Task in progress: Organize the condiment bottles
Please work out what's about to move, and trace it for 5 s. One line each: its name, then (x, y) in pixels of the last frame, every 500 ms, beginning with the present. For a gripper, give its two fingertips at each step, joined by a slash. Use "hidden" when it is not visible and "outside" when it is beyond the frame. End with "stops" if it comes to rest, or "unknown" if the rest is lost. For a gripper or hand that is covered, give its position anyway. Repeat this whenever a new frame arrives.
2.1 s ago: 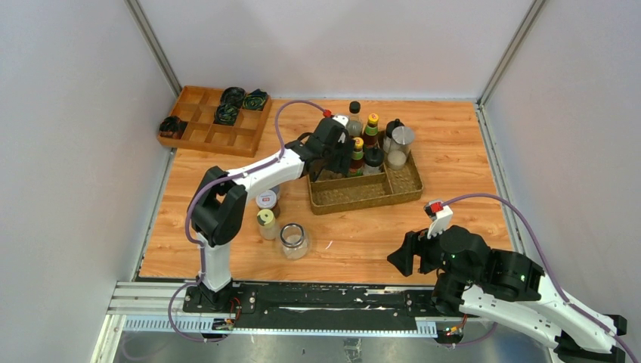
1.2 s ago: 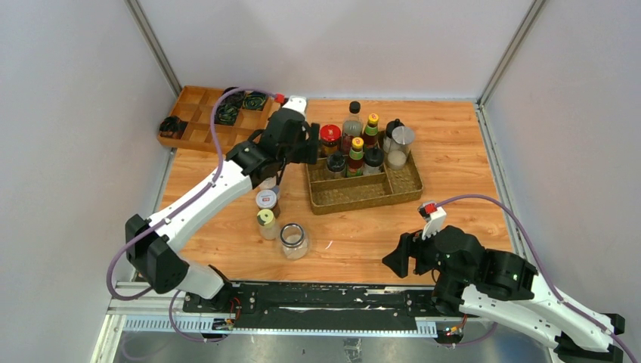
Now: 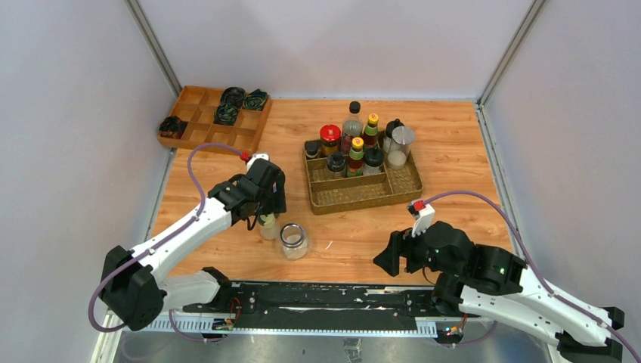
wide clear glass jar: (293, 241) (293, 241) (293, 241) (293, 241) (293, 241) (293, 241) (293, 241) (308, 229) (331, 210) (350, 194) (364, 177)
robot's left gripper: (255, 207)/(281, 204) (255, 213)/(280, 211) (264, 220)/(291, 221) (266, 215)/(293, 218) (277, 220)/(304, 226) (279, 225)/(306, 232) (278, 235)/(305, 241) (278, 235)/(302, 240) (303, 209)/(327, 214) (349, 180)/(372, 186) (352, 170)/(375, 175)
robot's right gripper: (375, 258)/(394, 250) (371, 258)/(391, 249) (370, 258)/(390, 248) (381, 239)/(403, 228) (388, 237)/(412, 226) (389, 238)/(413, 227) (390, 241)/(413, 229) (390, 243)/(413, 231) stops

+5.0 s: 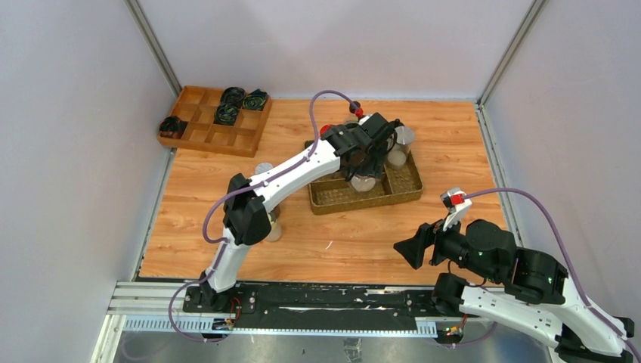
wide clear glass jar: (364, 176) (367, 183) (368, 183) (370, 179) (372, 175) (371, 180) (366, 189) (360, 198) (355, 237) (373, 239) (375, 237)
robot's left gripper: (351, 169)/(374, 174) (355, 176)/(378, 181) (357, 177)/(379, 183) (363, 173)/(385, 179) (363, 165)/(383, 177) (371, 168)/(387, 182) (368, 168)/(383, 183) (349, 176)/(366, 191) (345, 222)/(360, 241) (361, 227)/(375, 245) (366, 224)/(383, 243)

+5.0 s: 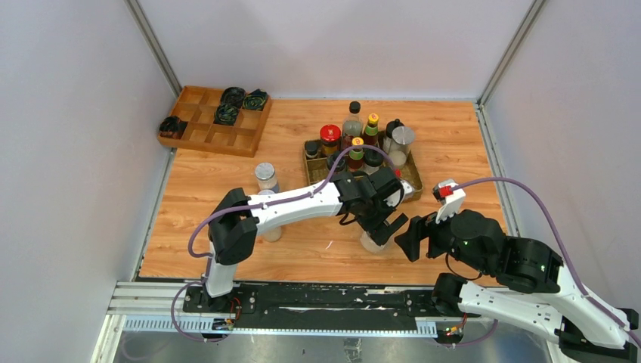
wide clear glass jar: (376, 237) (376, 237) (376, 237) (376, 237) (376, 237) (376, 237) (376, 237) (376, 234) (378, 216) (393, 190) (398, 184)
robot's left gripper: (366, 220)/(385, 243) (351, 200)/(376, 221) (298, 190)/(329, 205) (297, 197)/(327, 212) (297, 199)/(327, 214) (301, 201)/(329, 217) (301, 202)/(330, 218) (304, 203)/(332, 219) (300, 205)/(328, 221) (297, 206)/(325, 222) (293, 207)/(322, 223)
robot's right gripper: (396, 237)/(422, 225) (391, 242)/(416, 229) (370, 244)/(393, 223) (359, 250)/(374, 226) (365, 241)/(382, 218) (366, 236)/(384, 215) (367, 237)/(382, 222) (368, 231)/(387, 221) (367, 206)/(389, 198) (392, 179)/(415, 174) (395, 167)/(416, 164)

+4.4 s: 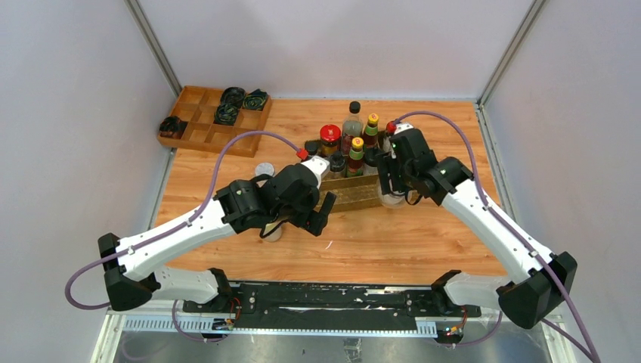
wide clear glass jar: (393, 192) (397, 185) (401, 179) (403, 176) stops
robot's left gripper: (298, 206)/(326, 222) (294, 207)/(322, 222) (291, 209)/(320, 224) (292, 209)/(320, 225) (294, 209)/(322, 225) (291, 208)/(319, 224) (291, 209)/(319, 225) (291, 209)/(319, 225) (292, 210)/(320, 226) (290, 211)/(318, 227) (283, 214)/(311, 229)
robot's right gripper: (385, 184)/(409, 178) (397, 169)/(419, 165) (390, 167)/(411, 164) (389, 164)/(414, 160) (405, 145)/(433, 144) (412, 159)/(433, 165) (411, 157)/(427, 161) (411, 158)/(427, 162) (404, 177)/(421, 179) (412, 149)/(431, 151) (410, 157)/(427, 159)

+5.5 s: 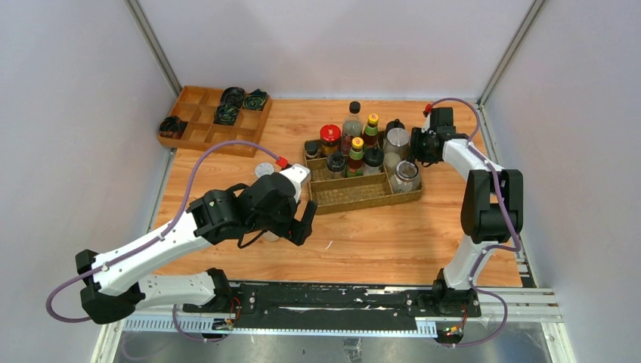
wide clear glass jar: (406, 176) (405, 184) (411, 189) stops
blue-label shaker with silver lid: (267, 180) (267, 180) (267, 180) (267, 180) (267, 180) (267, 180) (271, 180) (293, 170) (339, 166) (375, 187) (382, 187)
robot's left gripper: (283, 215)/(311, 231) (283, 215)/(311, 231) (280, 212)/(309, 228) (261, 171)/(292, 175) (255, 160)/(284, 161) (250, 176)/(278, 177) (259, 173)/(278, 174) (268, 151)/(288, 154) (336, 156)/(354, 170) (376, 163)/(392, 178) (375, 177)/(389, 192)
robot's right gripper: (408, 159)/(420, 160) (417, 169)/(424, 170) (423, 175)/(439, 178) (432, 155)/(456, 158) (416, 200)/(438, 197) (412, 209)/(433, 206) (412, 214)/(433, 211) (411, 217)/(431, 215) (422, 209)/(443, 206) (432, 219)/(454, 214) (433, 229)/(456, 225)

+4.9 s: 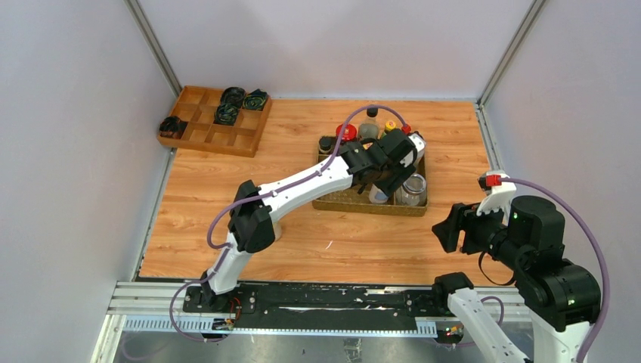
dark jar with white lid: hidden hidden (267, 204) hidden hidden (267, 204) (267, 204) (277, 202) (298, 174) (339, 179) (356, 189)
robot's left gripper: (378, 172)/(393, 187) (381, 176)/(395, 189) (375, 168)/(398, 188) (315, 166)/(342, 181) (258, 196)/(289, 200) (256, 194)/(286, 195) (253, 205)/(281, 205) (266, 199)/(286, 200) (292, 156)/(313, 164) (333, 174)/(350, 187) (350, 182)/(366, 194)
robot's right gripper: (433, 227)/(456, 222) (432, 231)/(455, 227) (432, 232)/(455, 228) (432, 239)/(455, 233) (424, 241)/(448, 235) (424, 244)/(447, 238) stops

